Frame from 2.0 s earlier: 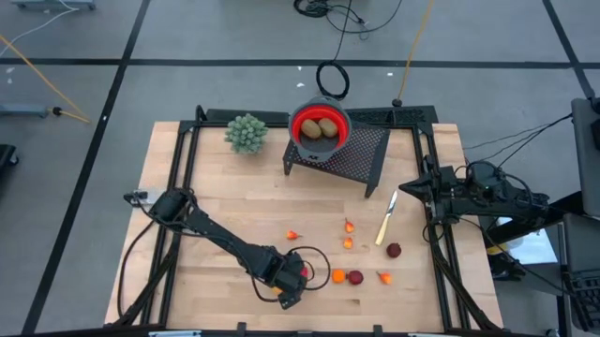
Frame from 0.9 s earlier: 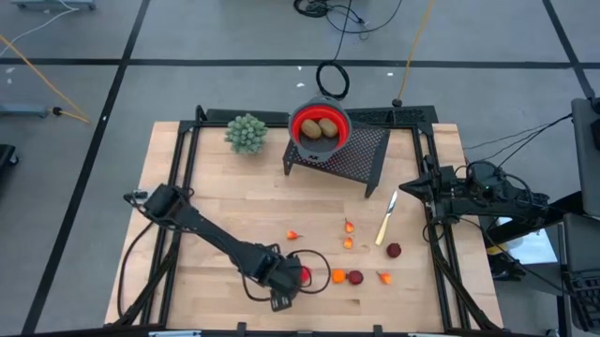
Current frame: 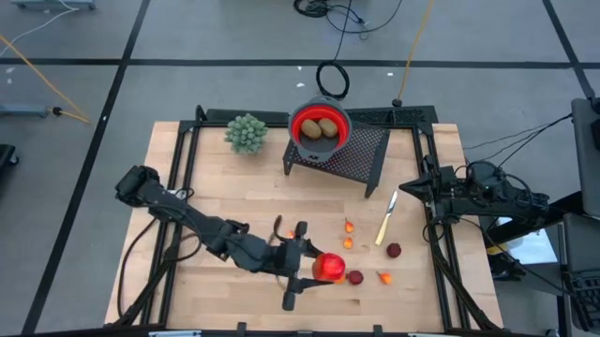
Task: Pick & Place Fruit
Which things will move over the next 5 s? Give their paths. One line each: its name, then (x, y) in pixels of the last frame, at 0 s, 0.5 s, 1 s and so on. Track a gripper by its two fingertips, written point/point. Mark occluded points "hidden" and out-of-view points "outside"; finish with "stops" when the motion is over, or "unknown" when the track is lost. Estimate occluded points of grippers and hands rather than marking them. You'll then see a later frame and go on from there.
red-orange mango: (328, 268) (311, 282) (297, 283) (307, 235) (319, 180) (324, 157) (319, 129) (320, 124) (322, 125) (323, 129) (321, 134)
robot's left gripper: (336, 263)/(333, 282) (334, 274)/(328, 297) (318, 289)/(309, 312) (331, 218)/(330, 237) (330, 183)/(338, 194) (327, 156)/(337, 169) (318, 128)/(325, 140) (318, 105)/(324, 117) (329, 116)/(334, 128) (323, 128)/(326, 141) (320, 126)/(325, 138)

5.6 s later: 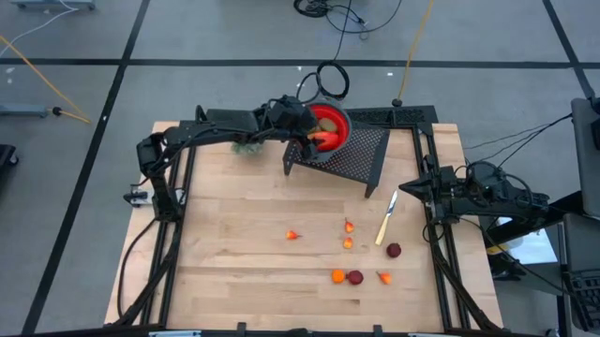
robot's left gripper: (318, 125)/(324, 140) (318, 119)/(324, 135) (318, 174)/(319, 186) (309, 208)/(310, 214) (308, 216)/(309, 216) (304, 227)/(308, 238) (290, 220)/(294, 240) (290, 222)/(290, 242) (289, 226)/(288, 245) (291, 230)/(290, 242) (290, 232)/(290, 237)

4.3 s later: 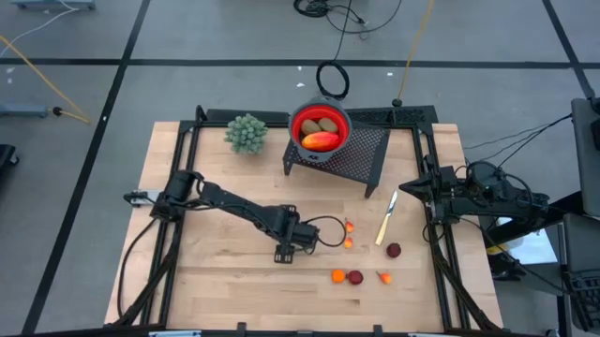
small red-orange pear: hidden hidden hidden (310, 229) (312, 238) (301, 246) (311, 231) (327, 208) (330, 210) (329, 188) (320, 127)
robot's left gripper: (291, 228)/(289, 244) (291, 232)/(290, 240) (295, 229)/(295, 235) (322, 219)/(322, 225) (334, 233)/(330, 241) (308, 246)/(299, 254) (319, 232)/(312, 240) (332, 202)/(327, 210) (340, 217)/(338, 225) (331, 186)/(332, 192) (320, 126)/(323, 132)

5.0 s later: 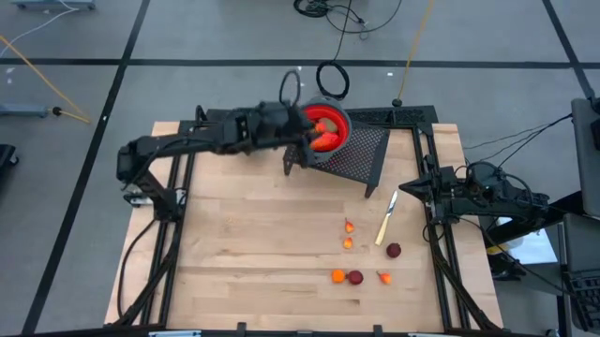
small red-orange pear: (320, 127) (312, 108) (314, 115) (309, 122) (304, 127) (306, 130) (306, 131) hidden hidden hidden (303, 137)
robot's left gripper: (320, 126)/(323, 132) (311, 105)/(314, 111) (315, 112)/(317, 117) (308, 123)/(310, 128) (304, 124)/(306, 129) (306, 131)/(307, 136) (304, 130)/(306, 135) (303, 128)/(306, 136) (307, 120)/(311, 131) (315, 149)/(316, 150) (318, 174)/(319, 174)

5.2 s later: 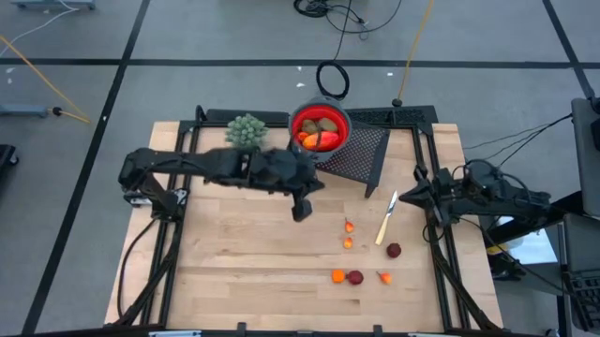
robot's left gripper: (324, 185)/(324, 185) (329, 209)/(329, 209) (309, 206)/(309, 206) (276, 202)/(276, 203) (255, 199)/(255, 200) (242, 199)/(242, 200) (238, 196)/(238, 197) stops
robot's right gripper: (400, 198)/(400, 198) (385, 212)/(385, 212) (375, 214)/(375, 214) (364, 217)/(364, 217) (352, 223)/(352, 223) (342, 233)/(342, 233) (346, 237)/(346, 237) (349, 234)/(351, 231) (350, 234)/(357, 224) (347, 227)/(356, 220) (346, 223)/(356, 216)

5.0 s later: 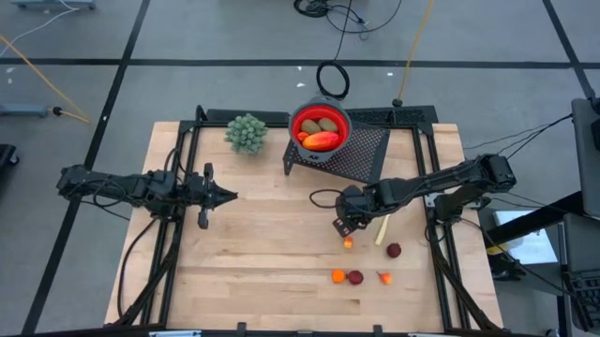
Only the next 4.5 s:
small red-orange pear: (349, 227) (349, 227) hidden hidden (336, 227) (332, 222) (346, 225) (361, 230) (349, 200) (330, 173)
robot's right gripper: (346, 223)/(356, 216) (346, 225)/(355, 220) (346, 227)/(354, 221) (346, 227)/(353, 222) (344, 231)/(347, 228) (327, 222)/(326, 217) (348, 224)/(342, 218) (370, 234)/(363, 227) (346, 196)/(341, 190) (328, 176)/(327, 172)

